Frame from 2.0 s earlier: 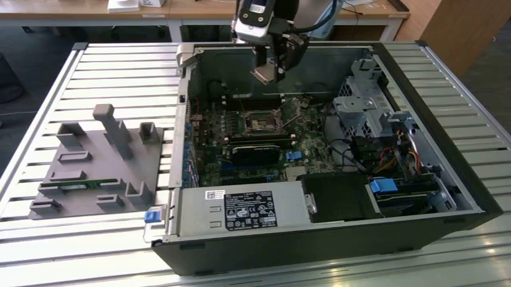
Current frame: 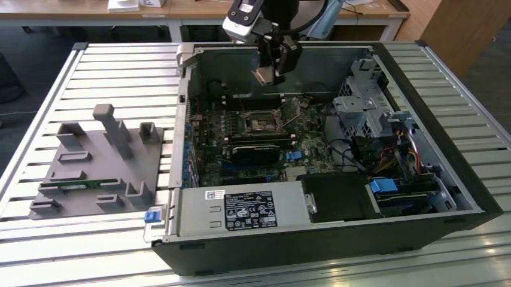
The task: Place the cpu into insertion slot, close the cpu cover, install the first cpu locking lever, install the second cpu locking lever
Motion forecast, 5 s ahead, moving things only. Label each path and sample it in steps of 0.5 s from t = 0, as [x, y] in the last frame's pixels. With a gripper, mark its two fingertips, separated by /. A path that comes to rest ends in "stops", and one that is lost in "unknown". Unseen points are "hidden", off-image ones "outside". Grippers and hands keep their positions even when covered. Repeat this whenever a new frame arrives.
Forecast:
square silver CPU: [267, 74] [267, 75] [267, 75] [267, 76] [267, 77] [267, 79] [267, 81] [267, 83] [267, 85] stops
gripper: [277, 91]/[265, 76] [276, 92]/[266, 77] [276, 92]/[267, 78] [275, 93]/[268, 78] [275, 94]/[268, 79] [275, 96]/[268, 81] [274, 98]/[267, 82] [274, 100]/[267, 85] [273, 102]/[268, 87] [273, 104]/[268, 89] [272, 107]/[268, 92]

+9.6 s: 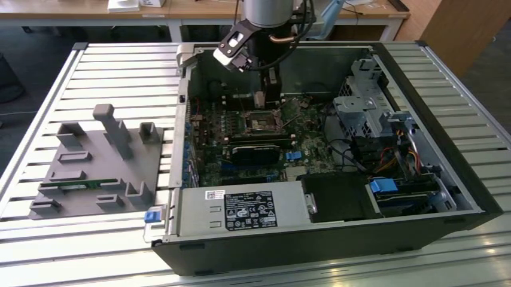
square silver CPU: [265, 99] [265, 99] [265, 100] [265, 100] [265, 101] [265, 101] [264, 102] [264, 104] [264, 106] [264, 108] [264, 110]
gripper: [270, 115]/[266, 100] [270, 116]/[266, 101] [269, 116]/[266, 101] [269, 117]/[266, 102] [269, 117]/[266, 102] [269, 117]/[266, 103] [269, 118]/[266, 103] [269, 120]/[266, 105] [269, 122]/[266, 107] [268, 124]/[265, 109] [268, 126]/[265, 111]

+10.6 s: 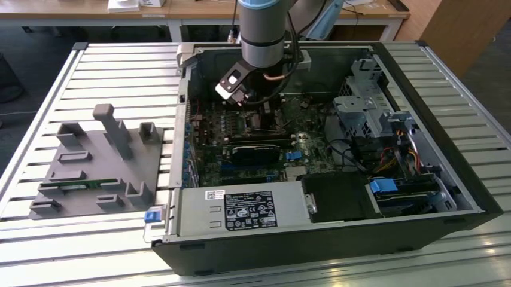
gripper: [265, 136]/[262, 122] [265, 136]/[262, 122] [265, 136]/[262, 122] [265, 137]/[262, 121] [265, 137]/[262, 120] [265, 135]/[262, 119] [265, 132]/[263, 120] [265, 128]/[264, 123] stops

